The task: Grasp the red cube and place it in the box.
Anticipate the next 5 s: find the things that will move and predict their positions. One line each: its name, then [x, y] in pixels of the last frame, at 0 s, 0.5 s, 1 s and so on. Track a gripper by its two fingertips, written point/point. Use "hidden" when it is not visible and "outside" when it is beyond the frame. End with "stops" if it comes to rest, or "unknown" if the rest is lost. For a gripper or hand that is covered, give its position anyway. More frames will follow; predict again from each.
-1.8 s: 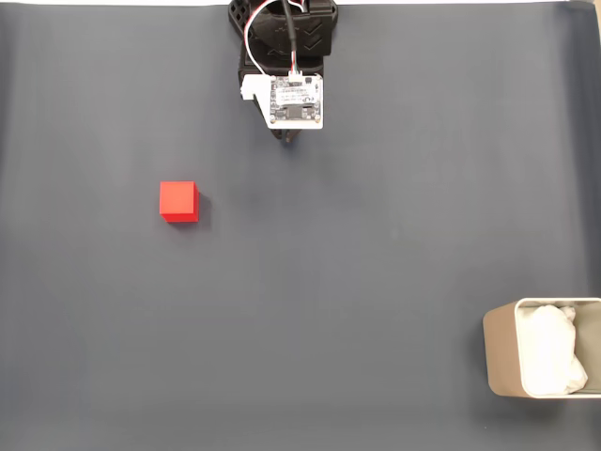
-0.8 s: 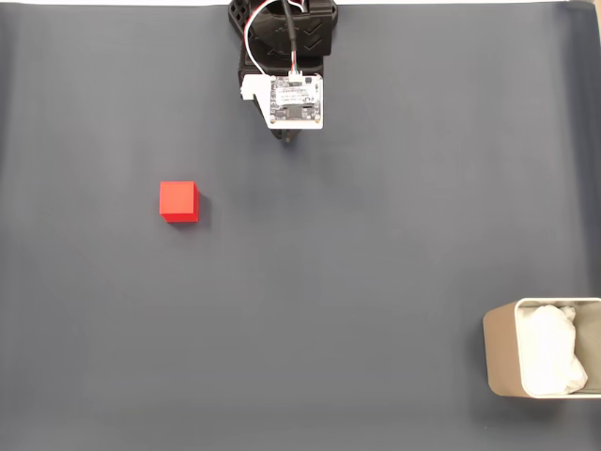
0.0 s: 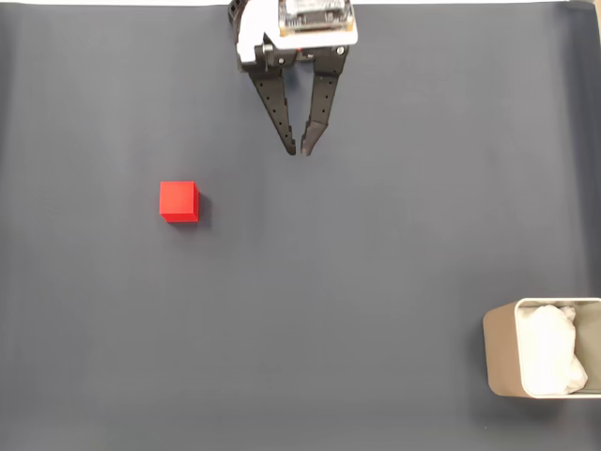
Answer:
black robot gripper: [293, 154]/[306, 155] [258, 153]/[271, 157] [203, 159]/[223, 171] [154, 165]/[184, 186] [148, 181]/[196, 209] [149, 192]/[208, 222] [143, 192]/[212, 224] [147, 191]/[218, 222] [153, 192]/[224, 221] [158, 199]/[229, 227] [164, 202]/[235, 229]

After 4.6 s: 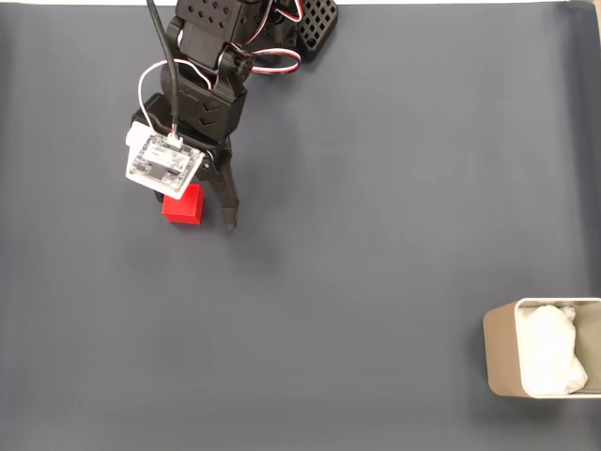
red cube: [183, 204] [187, 204] [187, 203] [187, 204] [198, 223] [269, 267] [365, 294] [462, 313] [516, 325] [559, 335] [580, 331]
black robot gripper: [161, 200]/[232, 228] [165, 202]/[236, 229] [168, 200]/[220, 223] [169, 201]/[207, 220] [180, 217]/[220, 238] [247, 270]/[294, 277] [340, 303]/[391, 297] [436, 327]/[486, 302] [491, 341]/[538, 309] [534, 353]/[579, 317] [556, 351]/[595, 313]

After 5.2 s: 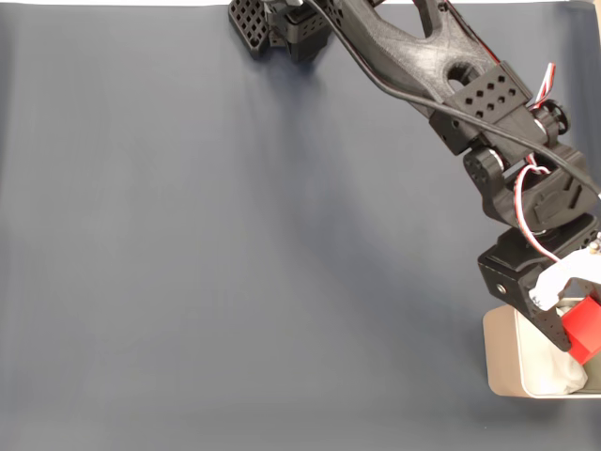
red cube: [589, 330] [582, 332] [574, 335] [563, 339] [550, 343] [543, 346] stops
black robot gripper: [565, 350]/[599, 312] [558, 352]/[598, 315] [552, 354]/[594, 318] [549, 357]/[596, 314] [547, 360]/[599, 309] [548, 363]/[599, 307] [550, 365]/[599, 310] [553, 367]/[599, 313] [419, 356]/[448, 335] [301, 267]/[316, 267] [282, 181]/[294, 183]

